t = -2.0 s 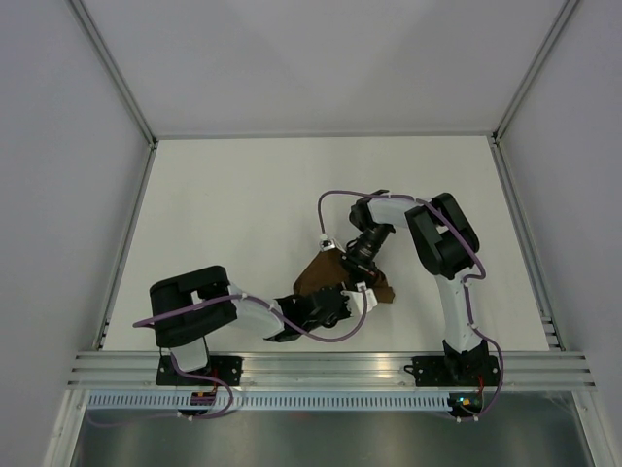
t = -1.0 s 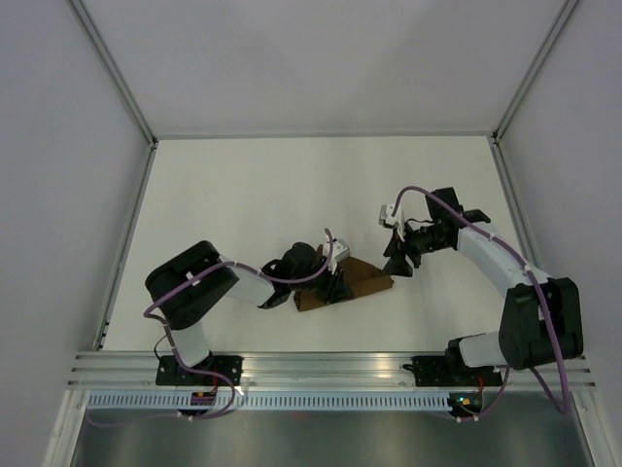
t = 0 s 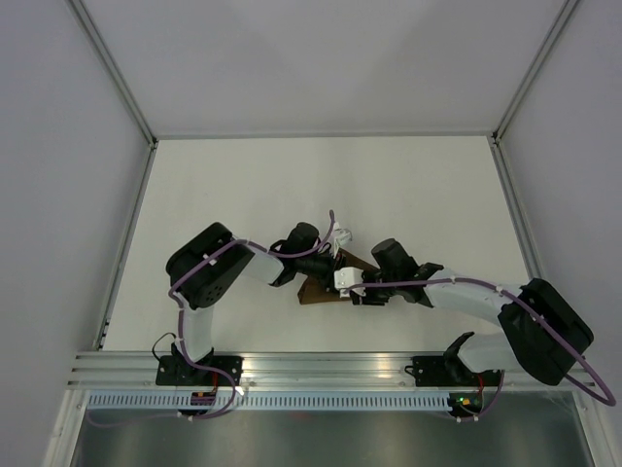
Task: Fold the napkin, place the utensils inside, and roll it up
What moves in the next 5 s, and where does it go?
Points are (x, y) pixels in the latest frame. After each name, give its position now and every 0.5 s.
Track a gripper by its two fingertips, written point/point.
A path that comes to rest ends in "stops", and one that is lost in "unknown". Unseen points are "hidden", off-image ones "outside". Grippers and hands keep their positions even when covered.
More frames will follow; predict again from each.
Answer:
brown napkin: (338, 280) (337, 279) (337, 276) (337, 274) (336, 273) (338, 274) (344, 273) (348, 275) stops
robot's left gripper: (353, 293)/(355, 295) (337, 279)/(346, 285) (298, 251)/(311, 256) (318, 274)/(332, 291) (338, 275)/(348, 296) (346, 285)/(346, 286) (353, 283)/(353, 283) (356, 282)/(356, 282) stops
robot's right gripper: (358, 299)/(357, 286) (354, 294)/(353, 289) (351, 290)/(351, 286) (350, 288)/(350, 286) (350, 288)/(350, 286) (351, 288)/(351, 286) (356, 277)/(358, 265) (375, 248)/(382, 230) (371, 294)/(375, 270) (366, 291)/(368, 267) (365, 283)/(365, 278)

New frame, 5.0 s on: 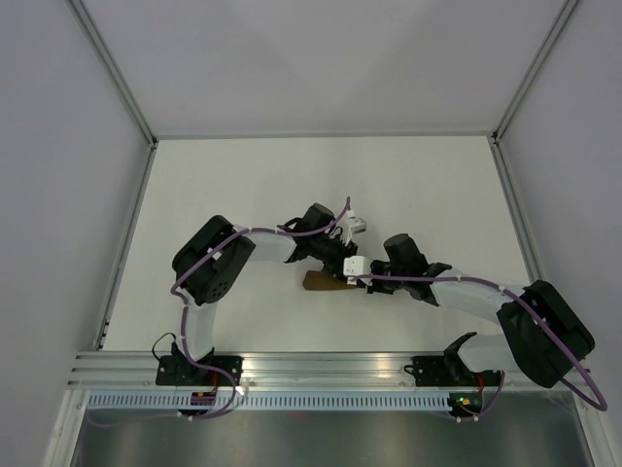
robot's left gripper: (355, 279)/(359, 284) (335, 260)/(342, 266) (296, 247)/(307, 254) (325, 264)/(337, 282) (340, 264)/(348, 284) (350, 270)/(353, 279) (355, 274)/(355, 275) (354, 274)/(355, 275) (357, 273)/(357, 274) (357, 274)/(358, 275) (358, 278)/(360, 281)
robot's right gripper: (364, 282)/(365, 278) (362, 281)/(362, 277) (359, 277)/(359, 273) (359, 276)/(359, 273) (359, 277)/(359, 274) (359, 278)/(359, 275) (363, 285)/(363, 270) (378, 268)/(383, 249) (392, 280)/(399, 255) (374, 290)/(377, 261) (367, 292)/(368, 269)

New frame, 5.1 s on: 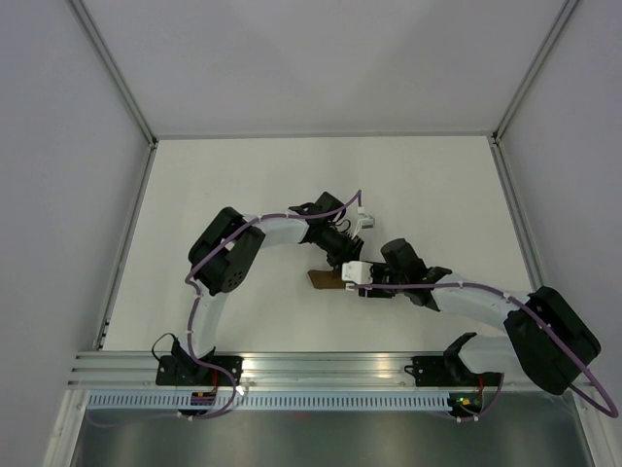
brown napkin: (355, 279) (353, 277) (350, 272) (336, 257) (328, 253) (327, 253) (325, 253) (322, 250) (318, 242) (319, 229) (316, 223)
robot's left gripper: (356, 278)/(360, 283) (342, 246)/(351, 253) (289, 218)/(305, 220) (290, 263)/(305, 260) (302, 261)/(318, 254) (304, 260)/(318, 250) (306, 255)/(319, 246) (310, 248)/(317, 243) (308, 235)/(314, 232) (315, 221)/(321, 221) (309, 215)/(317, 216)
robot's right gripper: (368, 287)/(368, 274) (367, 284)/(367, 275) (361, 281)/(363, 272) (343, 266)/(346, 259) (331, 263)/(335, 258) (327, 262)/(330, 258) (326, 262)/(329, 259) (324, 265)/(331, 258) (337, 263)/(349, 254) (373, 221)/(386, 214) (394, 217)/(408, 211)

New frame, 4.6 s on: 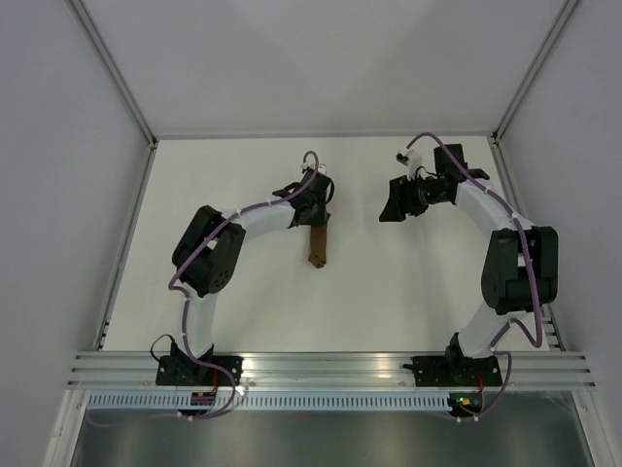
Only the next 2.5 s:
robot's left gripper: (315, 220)/(321, 220) (307, 214)/(317, 216) (307, 216)/(320, 219) (306, 216)/(323, 220) (306, 211)/(324, 214) (305, 200)/(323, 204)
robot's right gripper: (380, 218)/(394, 212) (395, 219)/(409, 213) (398, 223)/(412, 217) stops

